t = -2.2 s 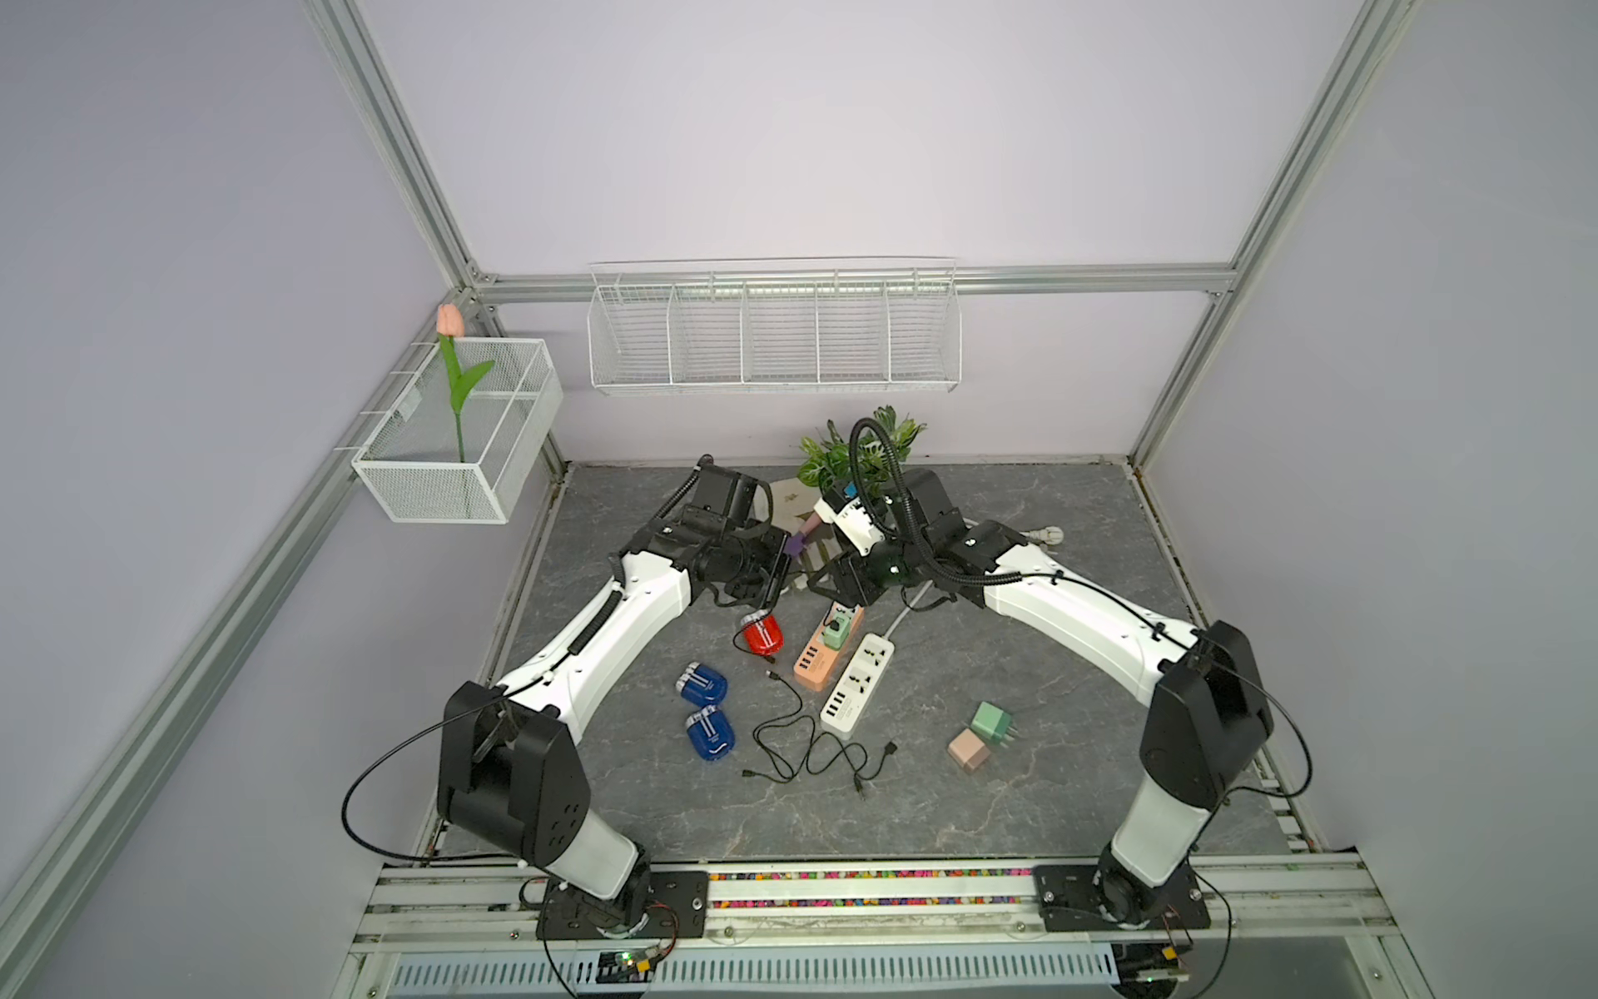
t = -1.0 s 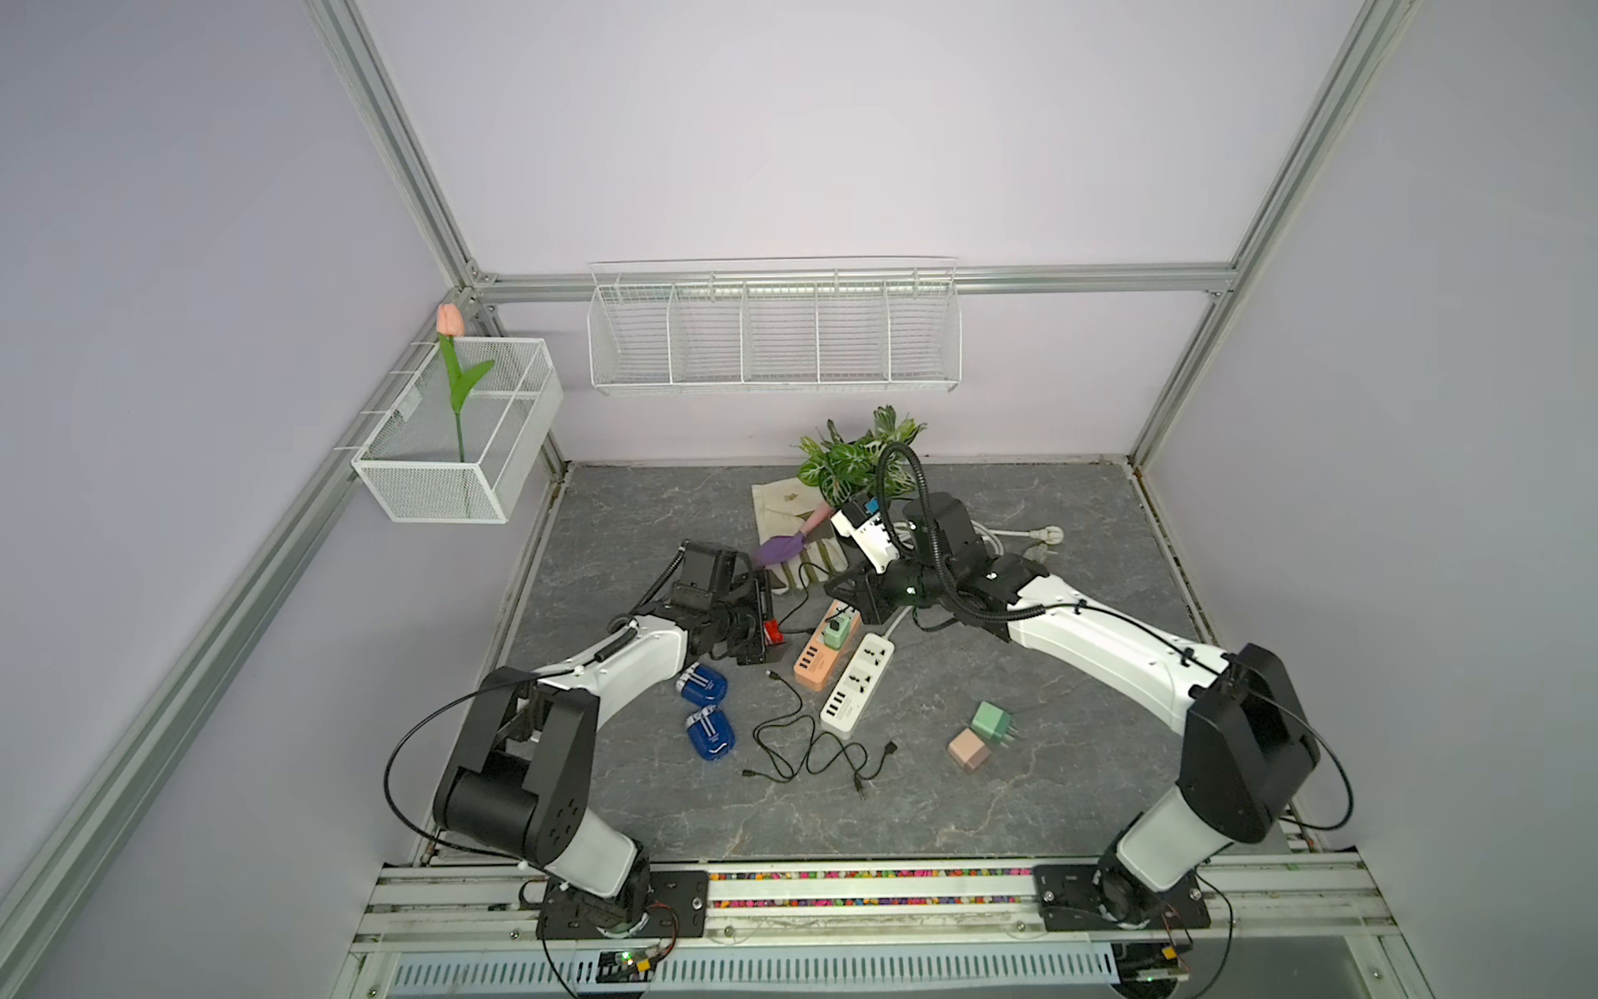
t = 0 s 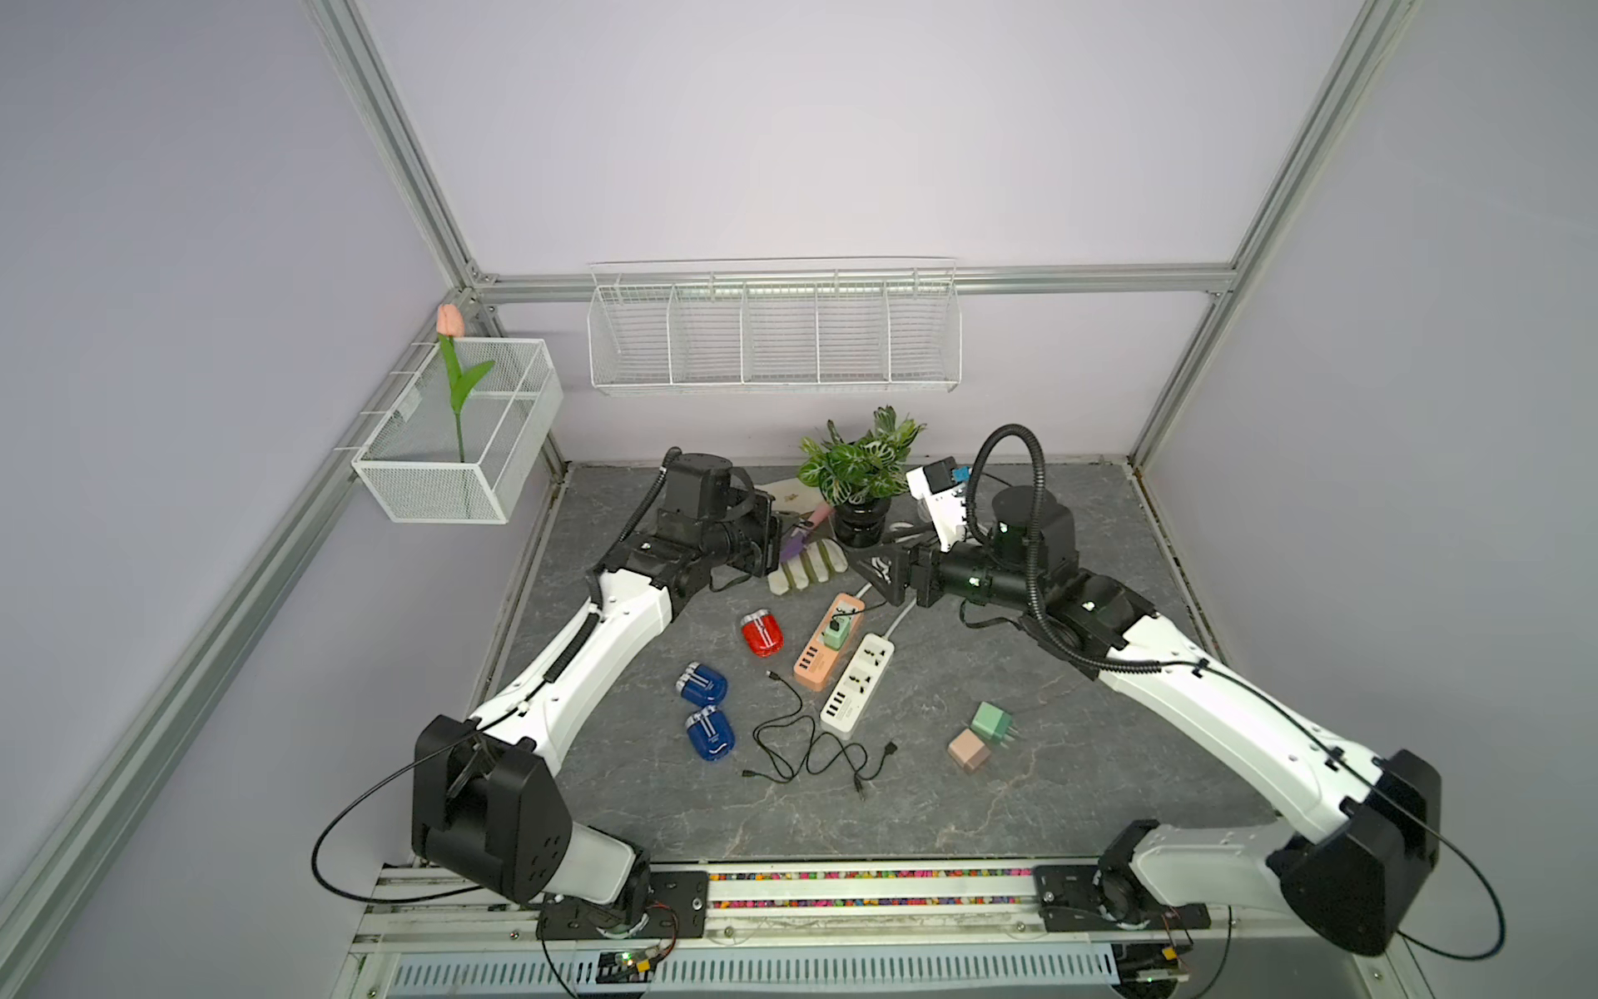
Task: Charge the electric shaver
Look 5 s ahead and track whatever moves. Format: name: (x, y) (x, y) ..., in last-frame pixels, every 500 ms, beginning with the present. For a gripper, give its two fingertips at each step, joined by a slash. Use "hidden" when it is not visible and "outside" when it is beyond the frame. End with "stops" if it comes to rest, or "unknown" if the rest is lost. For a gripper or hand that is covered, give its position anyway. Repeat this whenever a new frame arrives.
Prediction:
black charging cable: (794, 577) (809, 583) (824, 589) (839, 594) (861, 594) (869, 594) (871, 594) (884, 601) (900, 585) stops
robot's left gripper: (797, 519)/(797, 518) (821, 524)/(822, 523) (822, 524)/(822, 523) (819, 533)/(826, 518) (821, 557)/(817, 514) (837, 544)/(829, 510) (836, 532)/(834, 520) (833, 527)/(833, 525) (814, 456)/(814, 454) (824, 477)/(825, 475) (826, 477)/(826, 475)
robot's right gripper: (849, 557)/(882, 539) (832, 536)/(860, 528) (822, 545)/(838, 539) (820, 546)/(822, 546) (826, 542)/(827, 541) (832, 534)/(833, 533) (834, 540)/(835, 540) (848, 542)/(849, 542) (855, 502)/(878, 512) (850, 456)/(867, 479) (827, 490)/(837, 505)

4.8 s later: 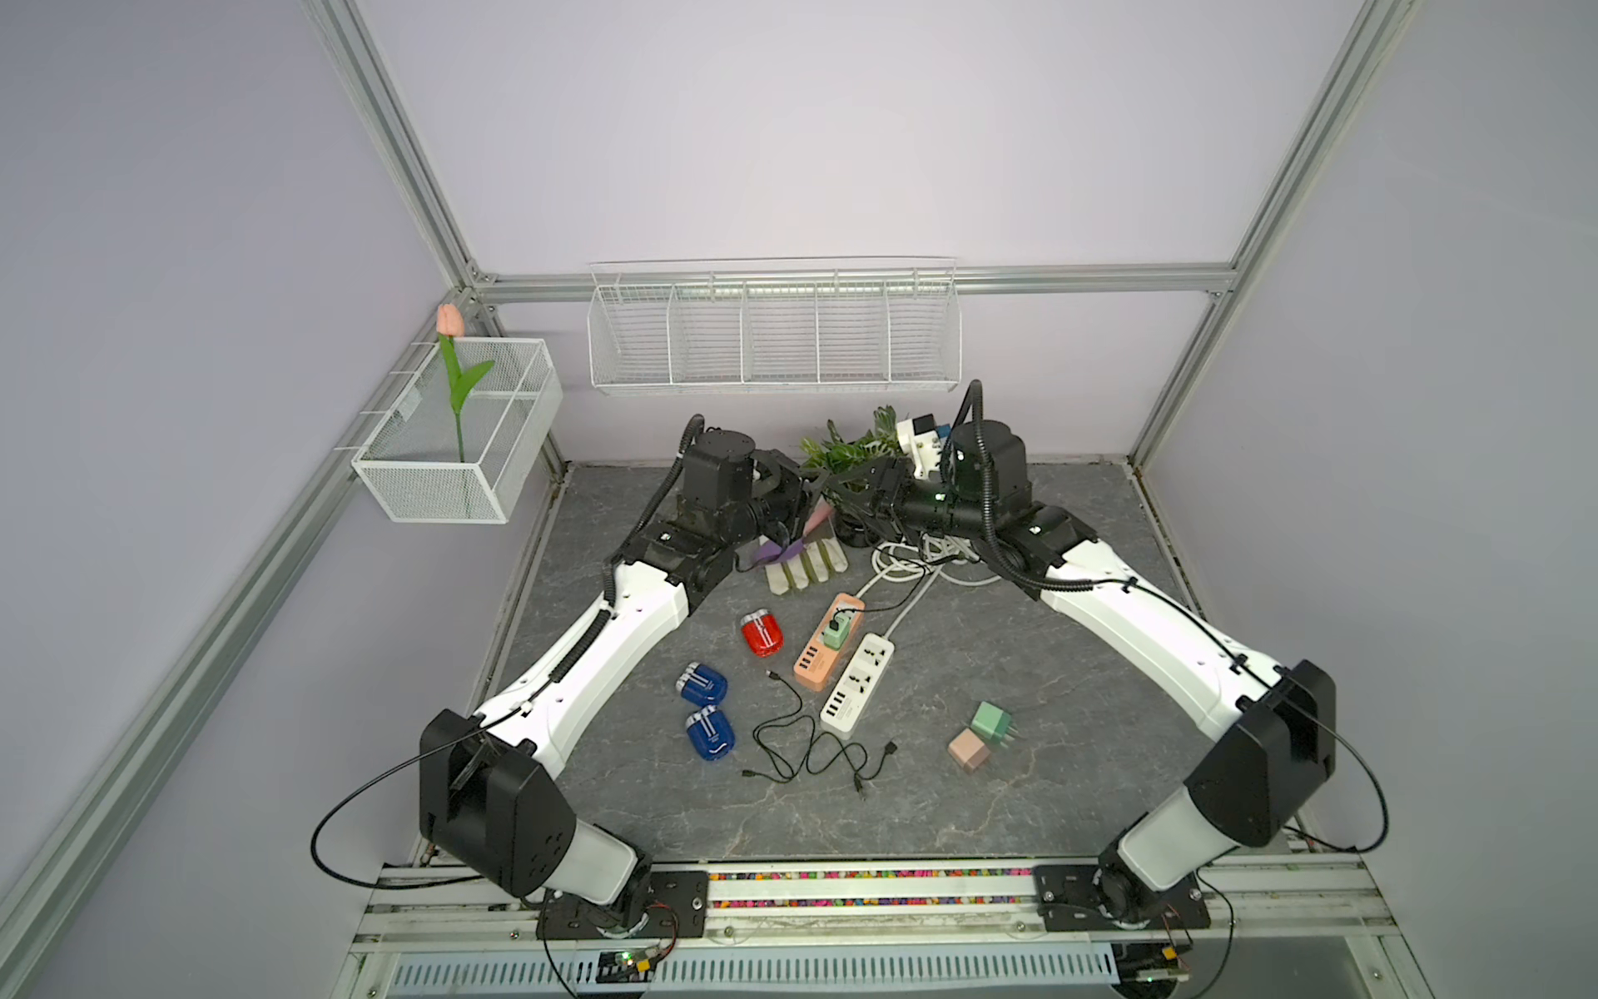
robot's left gripper: (825, 477)/(826, 475) (827, 477)/(827, 475) (822, 492)/(826, 474) (823, 508)/(828, 489) (825, 497)/(826, 495) (827, 507)/(828, 505) (827, 500)/(828, 499) (829, 502)/(829, 500) (828, 503)/(828, 501) (827, 512)/(828, 508) (757, 574)/(772, 542)
robot's right gripper: (829, 483)/(842, 502) (827, 494)/(831, 500) (838, 501)/(839, 502) (842, 514)/(843, 515) (841, 516)/(842, 517) (833, 515)/(837, 531) (834, 501)/(835, 512) (829, 505)/(830, 513) (827, 506)/(828, 514) (829, 516)/(830, 519) (837, 551)/(838, 553)

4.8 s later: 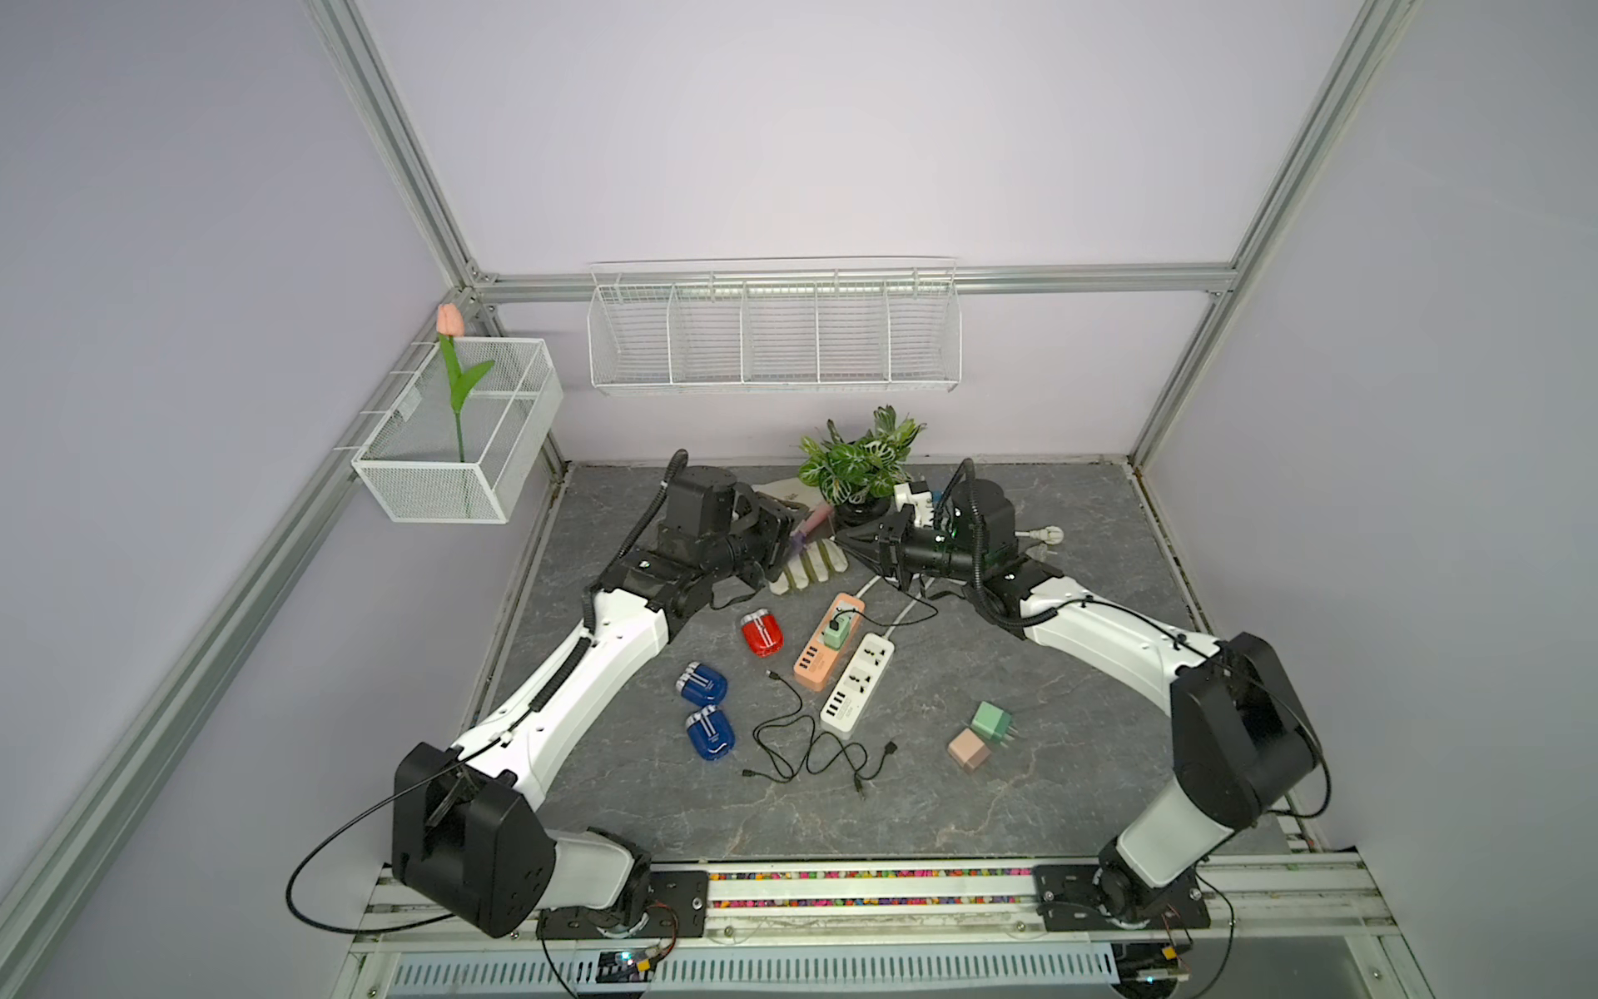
red electric shaver: (762, 632) (762, 632) (762, 632) (761, 623) (759, 612) (764, 591) (768, 583) stops
black charging cable: (899, 597) (899, 604) (899, 604) (898, 606) (897, 609) (883, 618) stops
robot's left gripper: (793, 541)/(804, 509) (742, 631)/(773, 596) (738, 653)/(782, 630) (743, 644)/(774, 630) (748, 640)/(775, 617) (757, 599)/(776, 565) (764, 604)/(779, 569) stops
robot's right gripper: (836, 537)/(836, 540) (839, 554)/(839, 556) (839, 555)/(840, 557) (839, 555)/(840, 557) (834, 563)/(835, 565) (802, 591)/(803, 592) stops

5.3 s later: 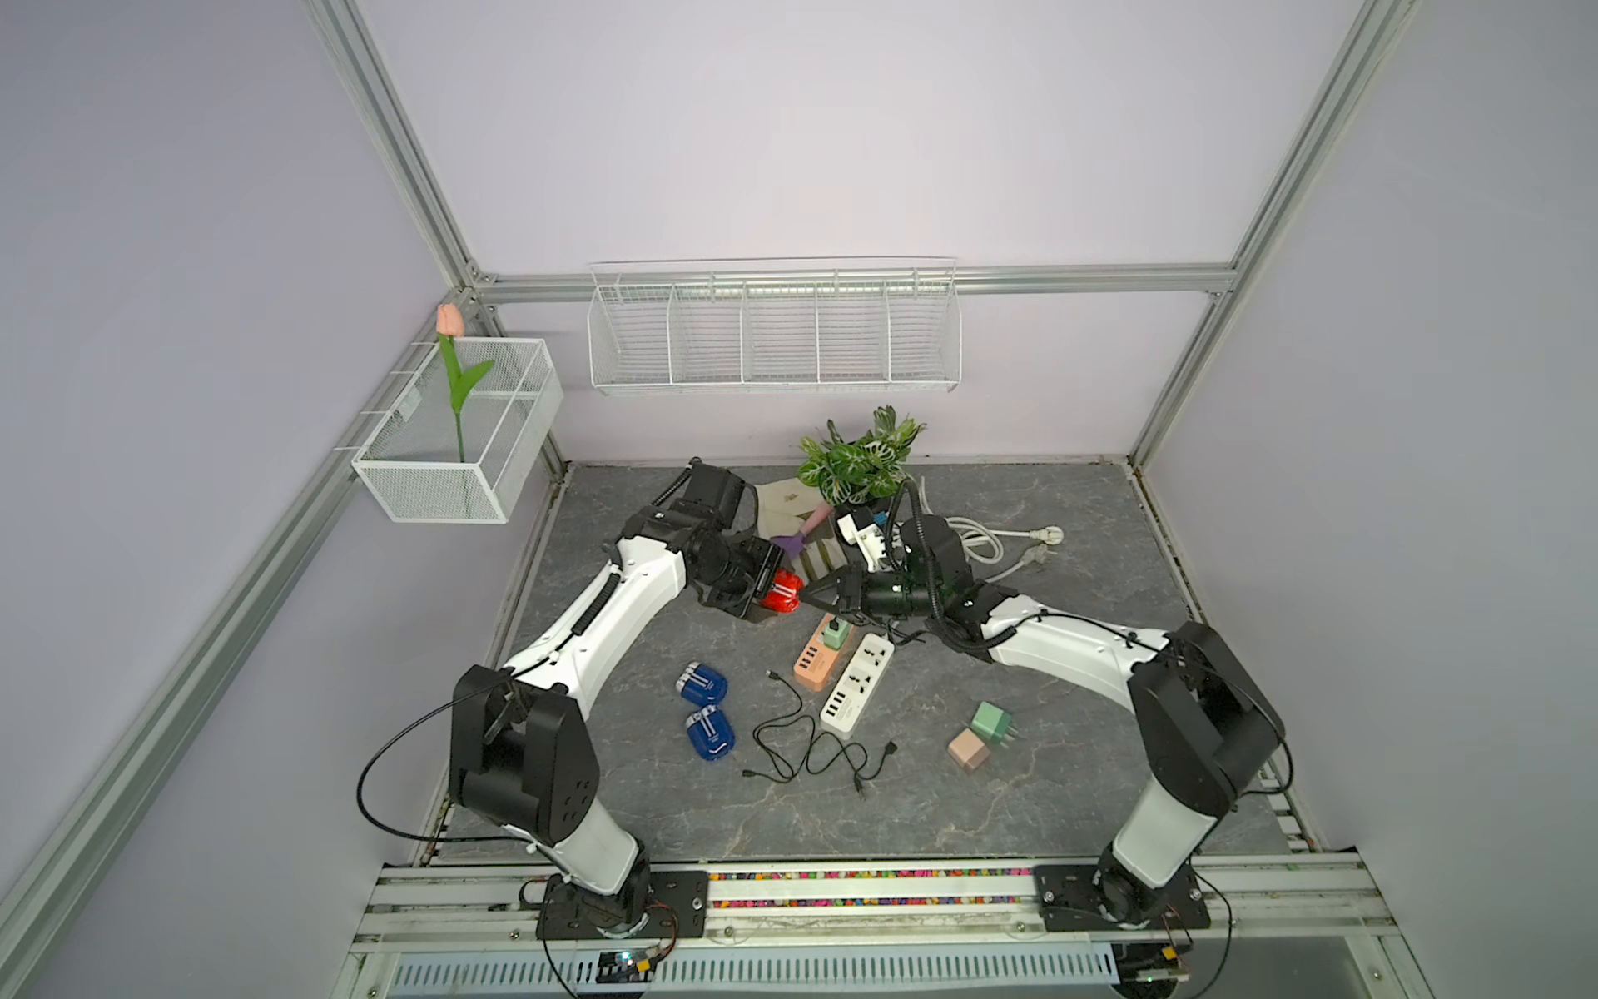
robot's right gripper: (799, 594)/(801, 595) (802, 592)/(804, 593) (803, 589)/(806, 590) (814, 565)/(831, 576) (809, 584)/(820, 593) (803, 597)/(810, 603) (803, 603)/(805, 604) (803, 603)/(804, 604) (800, 602)/(801, 603) (799, 602)/(807, 607) (854, 555)/(880, 564)

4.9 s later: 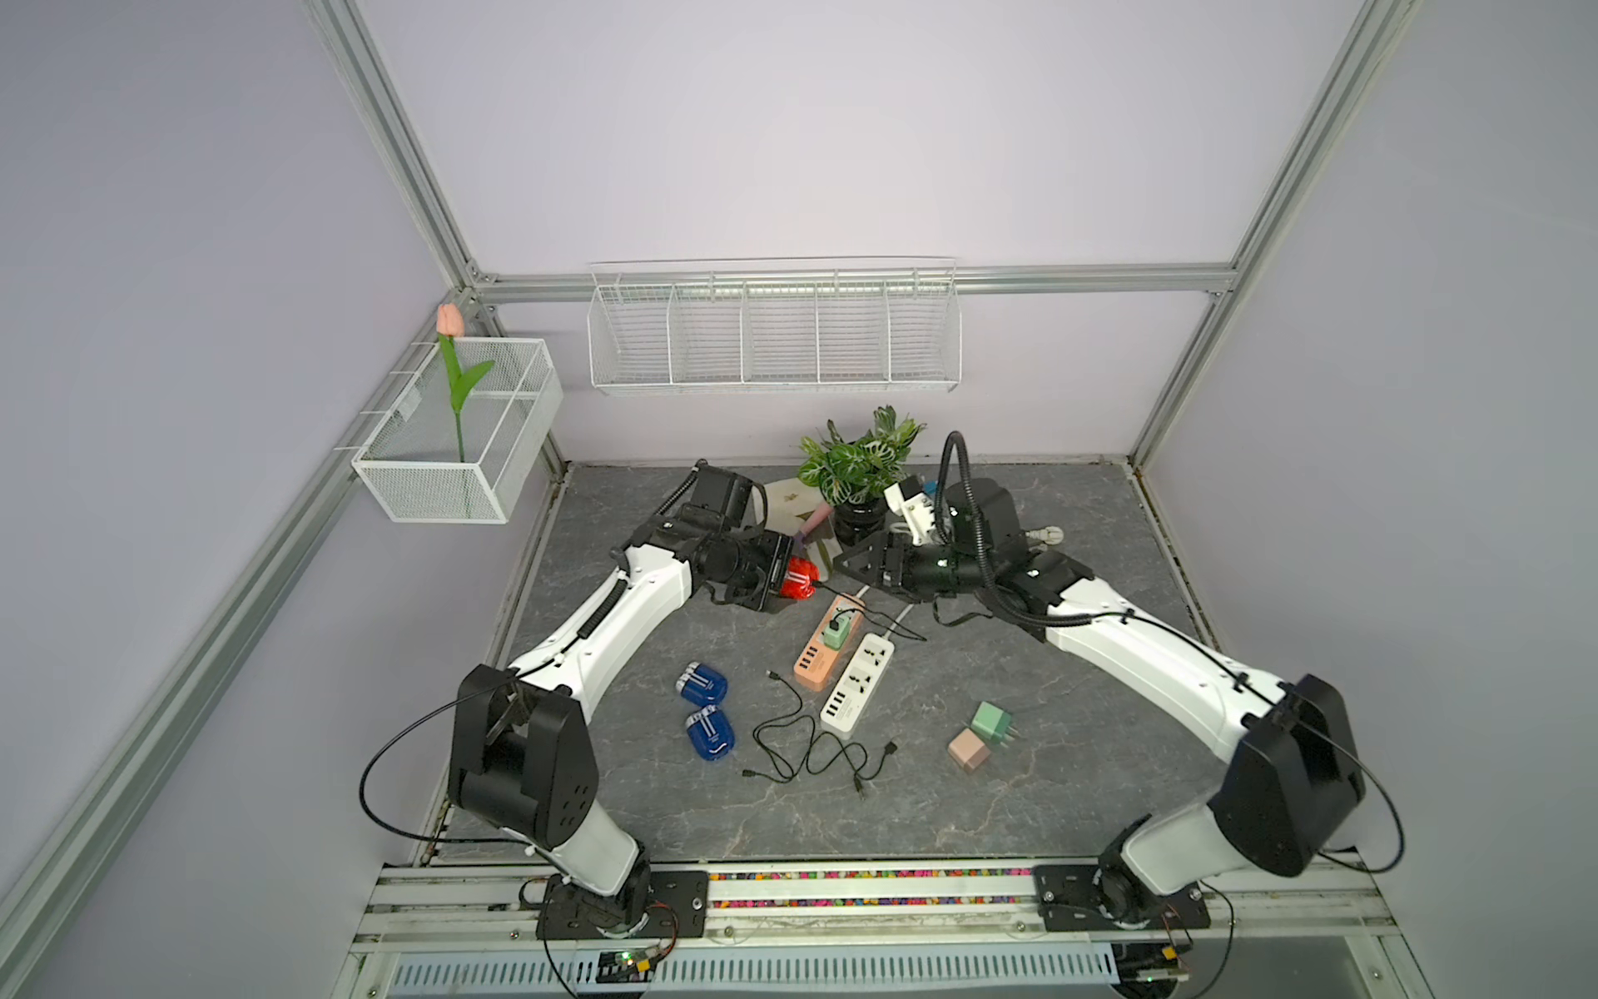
red electric shaver: (794, 579) (749, 557) (724, 597) (717, 613) hidden hidden (717, 614) stops
black charging cable: (874, 614) (844, 584) (826, 602) (815, 611) stops
robot's left gripper: (795, 598)/(805, 561) (750, 575)/(752, 540) (720, 613)/(727, 582) (710, 638)/(725, 600) (705, 621)/(729, 578) (713, 670)/(735, 642) (712, 697)/(732, 672) (712, 694)/(731, 671) (714, 690)/(731, 669) (745, 699)/(766, 669) (820, 756)/(840, 713)
robot's right gripper: (833, 564)/(858, 575) (892, 556)/(921, 564) (900, 580)/(932, 590) (923, 617)/(958, 631) (912, 669)/(946, 672) (876, 755)/(901, 757) (881, 761)/(898, 770) (877, 750)/(892, 761) (882, 753)/(889, 758) (890, 744)/(892, 746) (890, 727)/(891, 729)

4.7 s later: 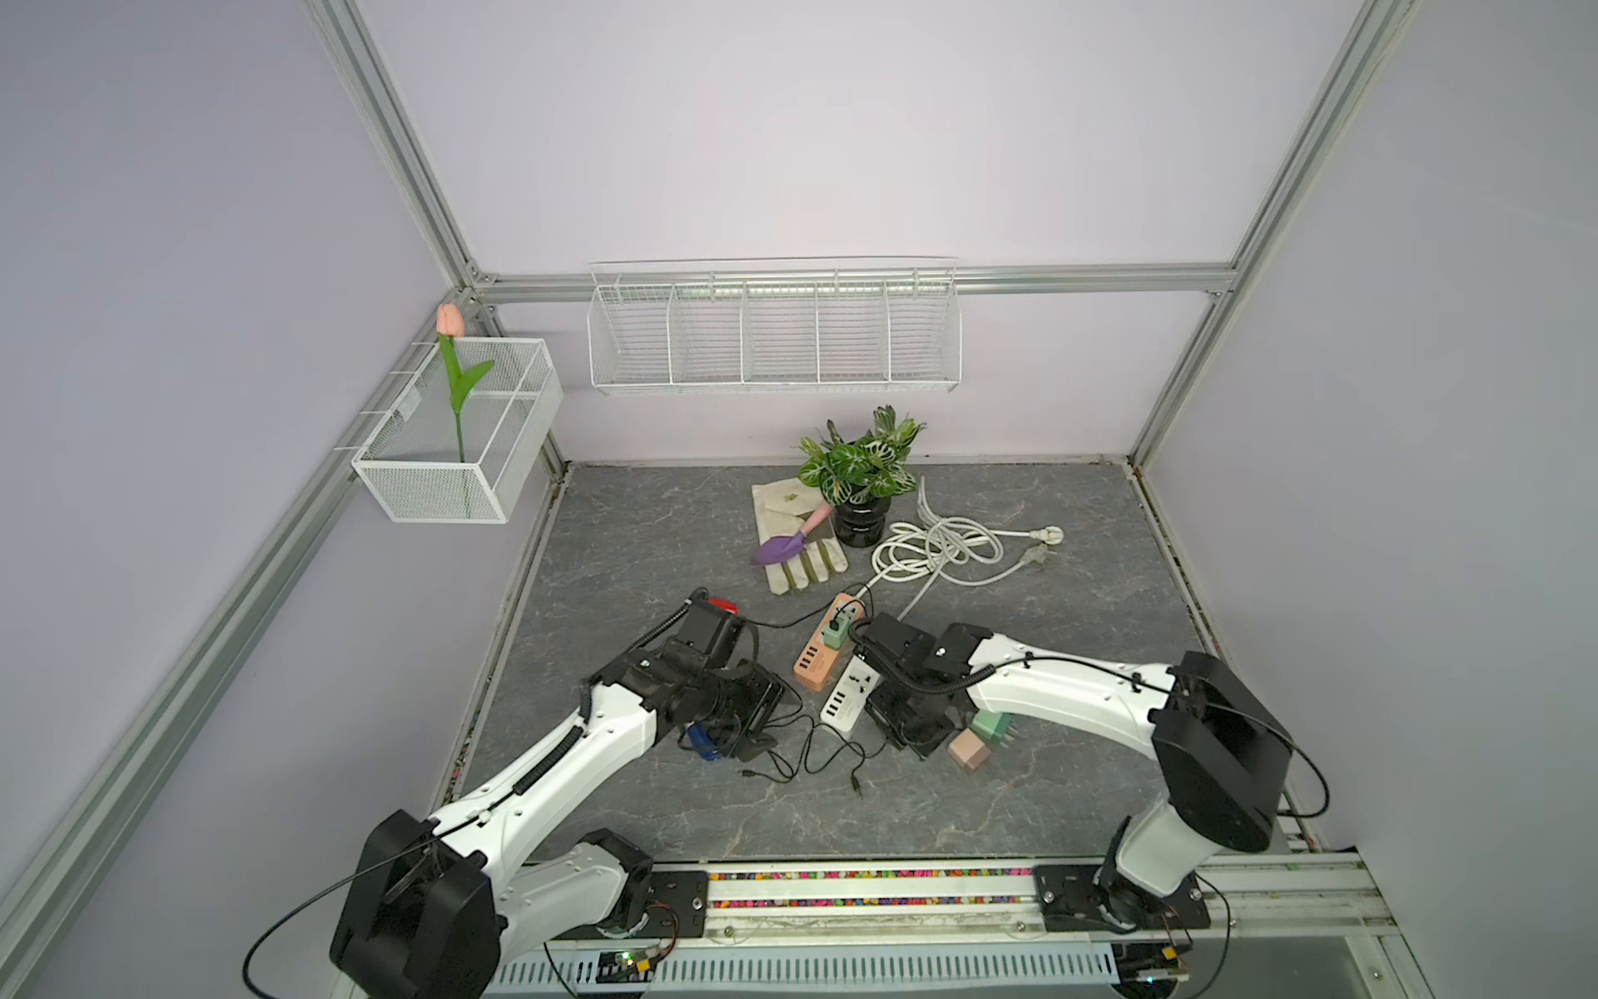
black charging cable: (824, 729) (824, 719) (819, 710) (821, 686) (808, 656) (800, 650) stops
robot's left gripper: (776, 739)/(797, 702) (835, 759)/(851, 718) (859, 731)/(868, 706) (858, 670)/(858, 669) (842, 622)/(842, 621) (844, 616)/(845, 615) (844, 616)/(844, 615) (855, 607)/(861, 578) (861, 591)/(862, 584) stops
robot's right gripper: (889, 735)/(891, 738) (887, 724)/(889, 726) (885, 713)/(886, 716) (881, 654)/(904, 698) (882, 601)/(886, 648) (871, 596)/(870, 613) (872, 601)/(872, 604) (869, 579)/(868, 582) (869, 579)/(868, 582) (868, 580)/(867, 582) (900, 587)/(898, 633)

